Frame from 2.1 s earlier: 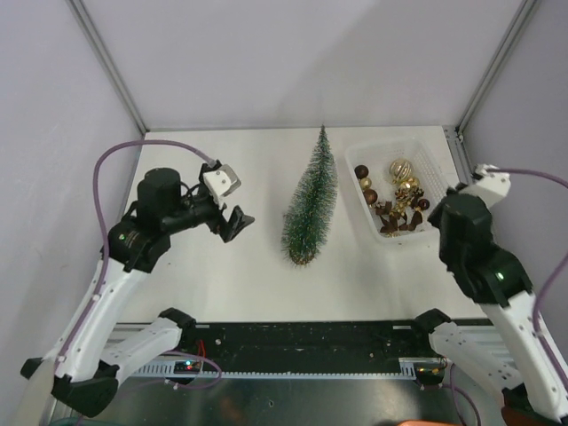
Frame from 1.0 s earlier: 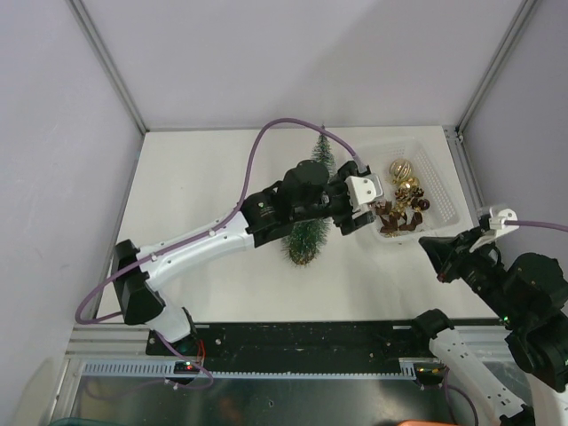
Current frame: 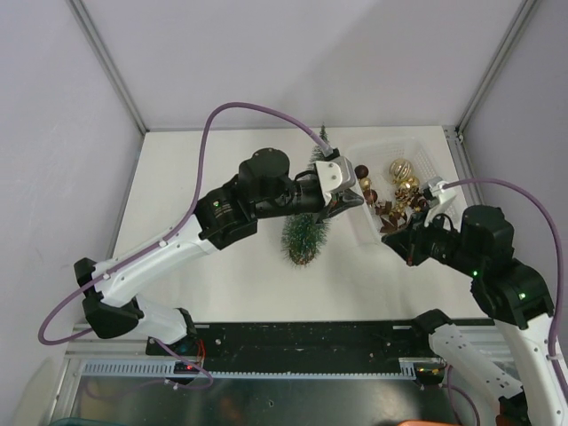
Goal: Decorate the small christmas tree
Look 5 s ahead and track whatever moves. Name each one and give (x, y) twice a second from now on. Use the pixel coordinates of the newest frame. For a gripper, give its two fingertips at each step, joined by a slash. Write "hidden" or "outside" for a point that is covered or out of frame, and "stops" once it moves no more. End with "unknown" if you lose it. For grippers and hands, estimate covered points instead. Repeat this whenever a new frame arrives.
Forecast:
thin wire light string: (324, 234) (318, 240) (309, 243) (302, 242) (299, 239) (298, 236) (296, 238) (294, 240) (293, 238) (295, 230) (298, 222)
robot's left gripper: (364, 201)/(364, 201) (349, 226)/(349, 226) (312, 252)/(312, 252) (285, 253)/(285, 253) (270, 233)/(270, 233) (275, 222)/(275, 222) (270, 222)/(270, 222) (265, 229)/(265, 229) (258, 229)/(258, 229) (266, 197)/(266, 197) (281, 178)/(281, 178)
robot's right gripper: (382, 237)/(382, 237) (380, 222)/(380, 222) (437, 178)/(437, 178) (410, 155)/(410, 155) (373, 134)/(373, 134) (340, 152)/(340, 152) (319, 194)/(319, 194) (338, 182)/(338, 182) (386, 128)/(386, 128) (390, 89)/(390, 89) (369, 68)/(369, 68)

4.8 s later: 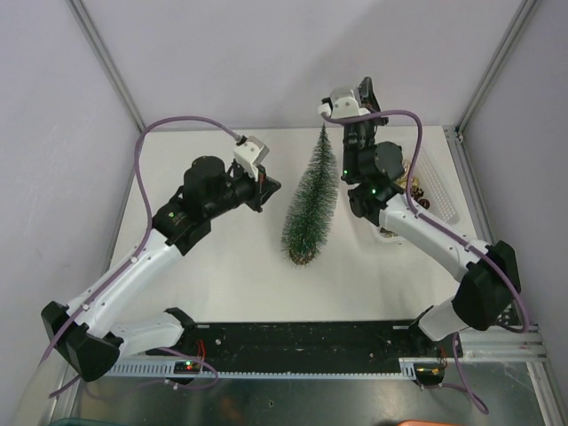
thin wire light string: (298, 222) (298, 221) (297, 222) (297, 224) (295, 222) (295, 222) (296, 226) (295, 240) (293, 246) stops
robot's left gripper: (280, 183)/(280, 183) (282, 180)/(282, 180) (275, 205)/(275, 205) (273, 213)/(273, 213) (261, 193)/(262, 194) (260, 193)/(268, 200) (269, 208)/(274, 216) (277, 245)/(279, 255) (276, 263)/(277, 281) (274, 270)/(274, 275) (266, 263)/(266, 263)
robot's right gripper: (369, 77)/(369, 77) (357, 61)/(357, 61) (368, 96)/(368, 96) (411, 115)/(411, 115) (452, 173)/(452, 173) (400, 210)/(400, 210) (343, 253)/(343, 253) (291, 260)/(291, 260) (282, 249)/(282, 249) (276, 253)/(276, 253) (281, 261)/(282, 260)

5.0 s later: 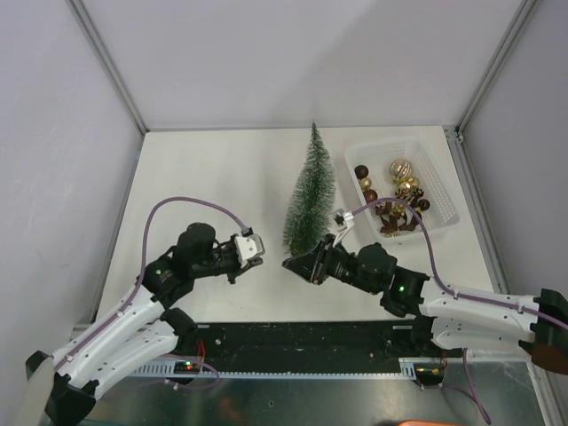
small green christmas tree: (309, 203) (304, 203) (308, 203) (291, 200) (295, 195) (309, 193) (311, 193) (311, 195) (308, 202) (326, 200) (323, 209)
thin wire light string: (289, 247) (285, 242) (286, 241) (281, 239) (283, 235) (291, 228) (292, 229) (291, 234) (292, 237) (303, 228) (310, 219)
robot's left gripper: (262, 260)/(262, 260) (233, 250)/(233, 250) (230, 245)/(230, 245) (221, 249)/(221, 249) (234, 240)/(234, 240) (243, 238)/(243, 238) (244, 240)/(244, 240) (228, 251)/(228, 251) (219, 261)/(219, 261) (248, 217)/(248, 217) (265, 191)/(267, 193)
robot's right gripper: (284, 262)/(286, 261) (318, 250)/(325, 247) (335, 189)/(350, 188) (322, 141)/(343, 140) (293, 207)/(325, 196) (291, 238)/(321, 226) (311, 233)/(317, 232) (321, 233)/(321, 233) (328, 233)/(328, 233) (323, 241)/(323, 241) (318, 250)/(318, 250)

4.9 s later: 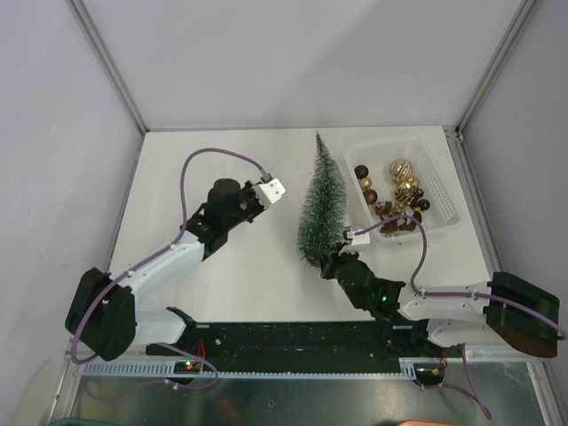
thin wire light string: (310, 219) (313, 215) (315, 215) (316, 215) (317, 212) (318, 210) (320, 208) (321, 208) stops
robot's left gripper: (264, 194)/(264, 195) (254, 171)/(269, 186) (238, 167)/(262, 189) (265, 190)/(281, 214) (287, 180)/(287, 180) (302, 163)/(302, 163) (314, 159)/(314, 159) (316, 160)/(316, 160) (317, 160)/(317, 160) (315, 166)/(315, 166) (278, 165)/(292, 186)
robot's right gripper: (319, 250)/(319, 250) (316, 252)/(328, 248) (340, 233)/(356, 229) (377, 193)/(395, 194) (389, 183)/(405, 187) (364, 182)/(375, 188) (343, 168)/(354, 175) (321, 159)/(325, 171) (311, 149)/(311, 161) (314, 154)/(314, 154) (339, 135)/(339, 135)

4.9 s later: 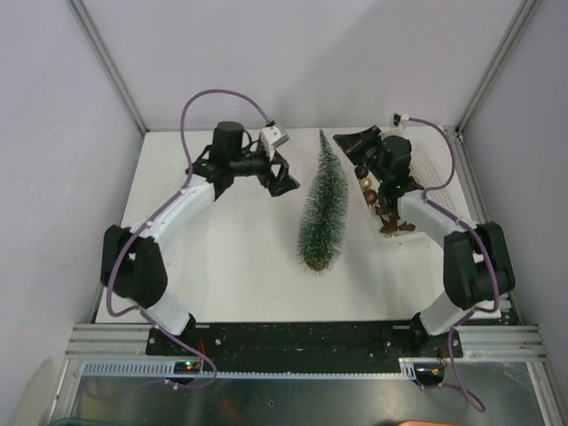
thin wire light string: (325, 206) (327, 208) (328, 212) (325, 218) (323, 222) (322, 222) (321, 222) (320, 220) (312, 219) stops
robot's left gripper: (286, 162)/(299, 184) (245, 179)/(264, 201) (249, 179)/(266, 202) (259, 185)/(274, 210) (279, 199)/(284, 231) (306, 206)/(304, 241) (311, 218)/(309, 237) (304, 223)/(304, 223) (268, 209)/(268, 209) (257, 190)/(257, 190) (257, 193)/(257, 193)
robot's right gripper: (336, 137)/(336, 137) (364, 164)/(364, 164) (371, 201)/(371, 201) (333, 244)/(333, 244) (317, 247)/(317, 247) (309, 253)/(309, 253) (307, 251)/(307, 251) (306, 249)/(307, 249) (308, 248)/(316, 241) (346, 224)/(359, 216) (360, 205)/(374, 200)

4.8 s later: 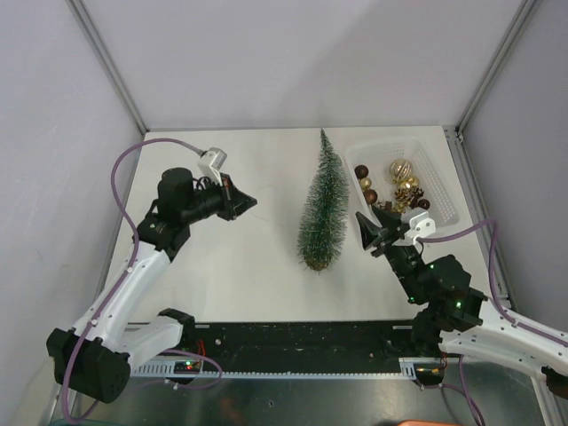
thin wire light string: (307, 219) (312, 214) (318, 210) (322, 209) (323, 209) (326, 210) (330, 211) (332, 212) (333, 214) (330, 216) (324, 220)
robot's left gripper: (256, 200)/(256, 200) (270, 172)/(270, 172) (310, 163)/(310, 163) (325, 174)/(325, 174) (325, 173)/(325, 173) (319, 167)/(329, 179) (272, 172)/(289, 190) (282, 154)/(298, 171) (312, 156)/(323, 171) (323, 159)/(330, 171) (332, 166)/(333, 168)
robot's right gripper: (356, 212)/(370, 206) (389, 183)/(404, 184) (383, 167)/(394, 176) (367, 157)/(371, 165) (355, 162)/(358, 167) (364, 161)/(364, 161) (376, 170)/(376, 170) (371, 193)/(371, 193) (360, 212)/(360, 212) (348, 212)/(348, 212) (320, 220)/(320, 220)

